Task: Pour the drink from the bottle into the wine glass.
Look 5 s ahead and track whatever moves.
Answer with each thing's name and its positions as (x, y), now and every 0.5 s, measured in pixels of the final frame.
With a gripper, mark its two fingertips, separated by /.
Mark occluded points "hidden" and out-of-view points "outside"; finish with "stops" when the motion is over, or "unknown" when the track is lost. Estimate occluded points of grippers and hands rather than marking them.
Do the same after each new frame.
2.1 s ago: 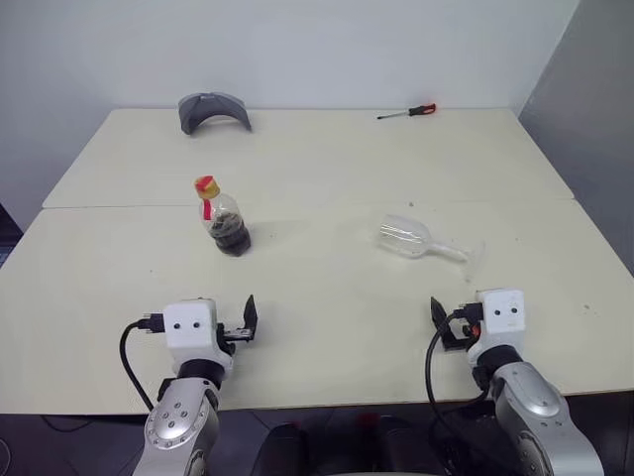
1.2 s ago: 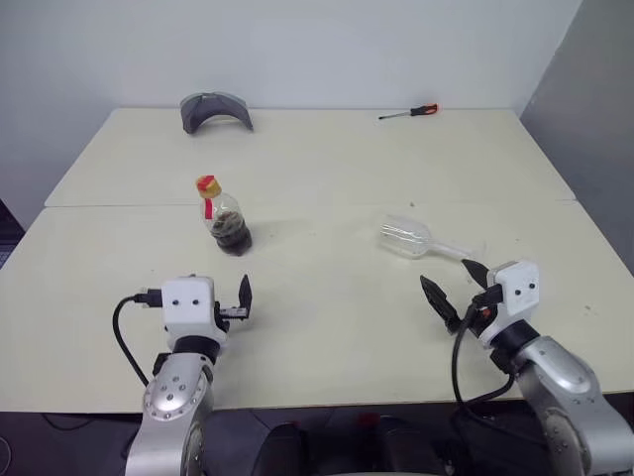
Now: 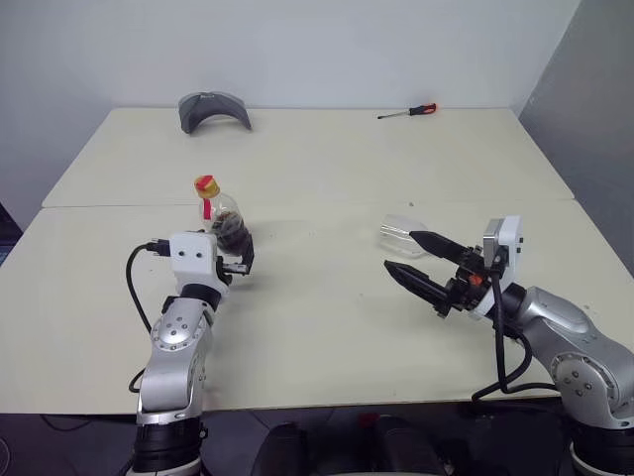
plastic bottle of dark drink: (225, 220) (225, 220) (226, 219) (228, 218) (234, 219) (238, 218) (270, 217) (303, 215) (329, 215) (331, 217) (338, 227)
yellow and red bottle cap: (207, 186) (207, 186) (209, 185) (212, 185) (221, 188) (224, 187) (262, 182) (300, 176) (330, 172) (332, 176) (338, 186)
left gripper: (201, 230)/(251, 233) (196, 217)/(245, 220) (206, 210)/(254, 214) (214, 203)/(259, 207) (220, 202)/(253, 204) (222, 200)/(255, 202) (267, 202)/(291, 208) (312, 205)/(328, 213) (348, 207)/(358, 218) (351, 209)/(362, 220) (362, 222)/(369, 238)
right gripper: (383, 262)/(409, 233) (384, 262)/(410, 234) (381, 258)/(408, 230) (377, 255)/(405, 226) (377, 255)/(405, 226) (376, 254)/(404, 226) (352, 228)/(380, 200) (328, 203)/(357, 173) (310, 181)/(337, 153) (318, 173)/(332, 157) (326, 181)/(330, 166)

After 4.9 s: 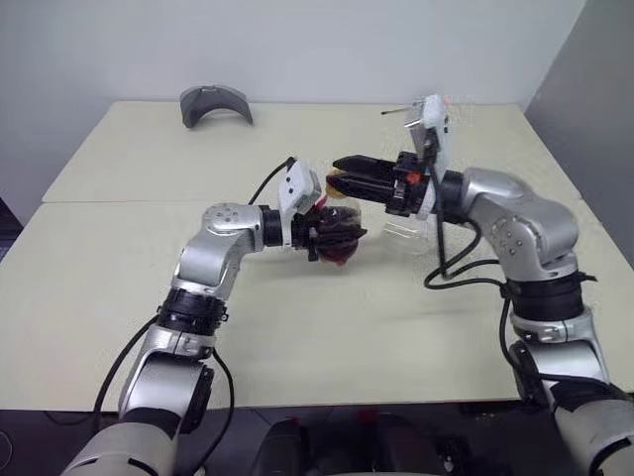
plastic bottle of dark drink: (338, 224) (341, 229) (345, 232) (349, 234) (341, 225) (337, 214) (342, 212) (341, 213) (338, 250) (334, 249) (328, 237)
yellow and red bottle cap: (338, 183) (341, 188) (345, 189) (350, 190) (338, 179) (331, 167) (338, 164) (338, 169) (328, 200) (323, 198) (320, 190)
left gripper: (360, 217)/(368, 231) (365, 224)/(373, 240) (370, 225)/(377, 242) (374, 227)/(381, 244) (365, 216)/(373, 232) (359, 204)/(369, 219) (363, 202)/(373, 216) (363, 204)/(373, 219) (366, 240)/(373, 259) (363, 239)/(369, 259) (352, 226)/(361, 242)
right gripper: (325, 178)/(332, 164) (329, 182)/(333, 166) (333, 183)/(338, 167) (337, 184)/(342, 168) (334, 186)/(350, 153) (317, 184)/(344, 143) (305, 159)/(339, 123) (312, 159)/(323, 143) (306, 195)/(303, 178) (302, 200)/(296, 156) (318, 188)/(336, 142)

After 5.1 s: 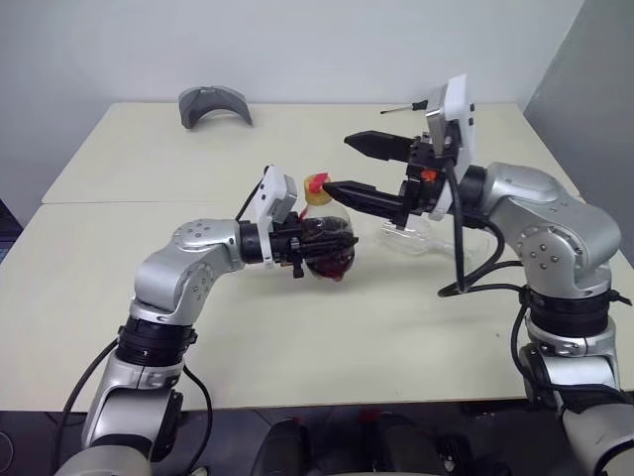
right gripper: (321, 185)/(344, 140) (333, 188)/(355, 144) (355, 189)/(377, 148) (367, 193)/(389, 152) (335, 191)/(355, 146) (302, 189)/(321, 141) (285, 182)/(305, 133) (316, 178)/(337, 132) (360, 174)/(381, 134) (355, 181)/(374, 141) (330, 187)/(347, 147)

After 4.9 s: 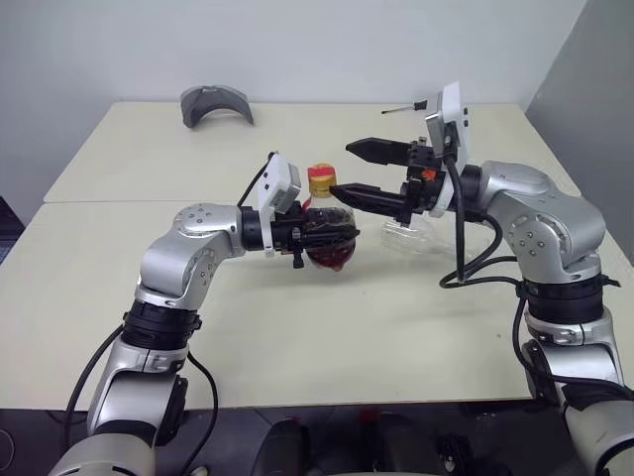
plastic bottle of dark drink: (330, 224) (327, 222) (331, 221) (331, 221) (332, 221) (332, 221) (332, 221) (332, 221) (332, 221) (285, 215) (216, 202)
yellow and red bottle cap: (322, 178) (320, 175) (324, 175) (324, 174) (324, 174) (325, 178) (330, 180) (347, 199) (362, 208) (361, 200) (361, 198)
left gripper: (352, 215)/(361, 232) (350, 213)/(359, 230) (353, 213)/(362, 229) (353, 213)/(362, 228) (354, 213)/(363, 228) (354, 213)/(363, 228) (354, 213)/(363, 228) (354, 213)/(363, 227) (354, 213)/(363, 228) (295, 202)/(312, 212) (210, 187)/(236, 191)
right gripper: (329, 188)/(346, 148) (333, 182)/(351, 142) (340, 198)/(354, 158) (324, 188)/(336, 153) (314, 169)/(319, 153) (319, 156)/(321, 152) (320, 153)/(322, 149) (322, 148)/(324, 144) (332, 148)/(334, 144) (358, 221)/(359, 217) (329, 217)/(331, 214)

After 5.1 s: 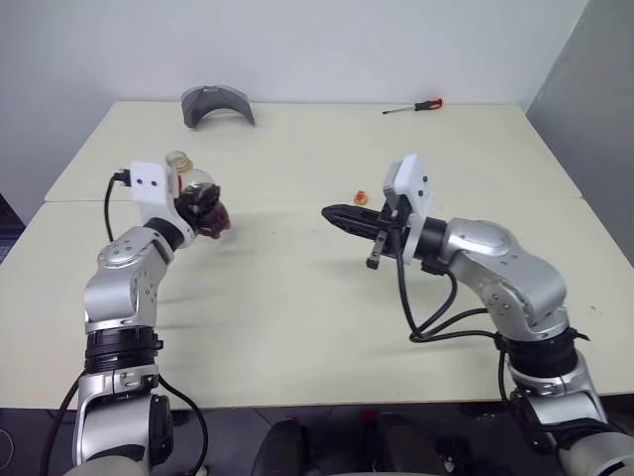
plastic bottle of dark drink: (201, 199) (183, 208) (185, 211) stops
left gripper: (191, 183)/(220, 186) (170, 194)/(198, 195) (167, 197)/(203, 199) (188, 208)/(228, 214) (228, 227)/(267, 240) (268, 245)/(305, 265) (323, 261)/(346, 299) (336, 271)/(351, 314) (332, 265)/(351, 305) stops
right gripper: (321, 212)/(323, 209) (296, 218)/(298, 214) (300, 218)/(302, 214) (310, 223)/(312, 219) (325, 230)/(327, 227) (340, 238)/(342, 234) (392, 262)/(413, 239) (428, 275)/(457, 236) (439, 265)/(453, 229) (437, 261)/(450, 230) (439, 257)/(451, 230)

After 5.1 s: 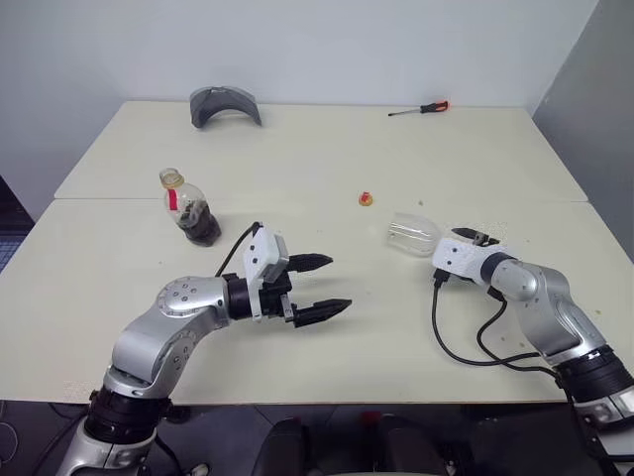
clear wine glass: (432, 242) (414, 214) (383, 179) (326, 172) (313, 191) (316, 205) (322, 210) (324, 203) (333, 203) (332, 205) (326, 199)
left gripper: (334, 260)/(353, 301) (332, 260)/(352, 299) (322, 262)/(346, 297) (282, 265)/(316, 293) (254, 264)/(294, 283) (234, 261)/(279, 272) (232, 256)/(278, 266) (227, 249)/(273, 258) (222, 239)/(270, 247) (230, 236)/(277, 245) (231, 244)/(276, 253)
right gripper: (440, 256)/(451, 230) (420, 226)/(427, 218) (381, 198)/(390, 195) (319, 197)/(333, 194) (306, 212)/(320, 209) (309, 223)/(323, 220) (316, 229)/(330, 226) (316, 221)/(330, 218) (322, 220)/(336, 219) (321, 225)/(336, 223) (315, 220)/(330, 217)

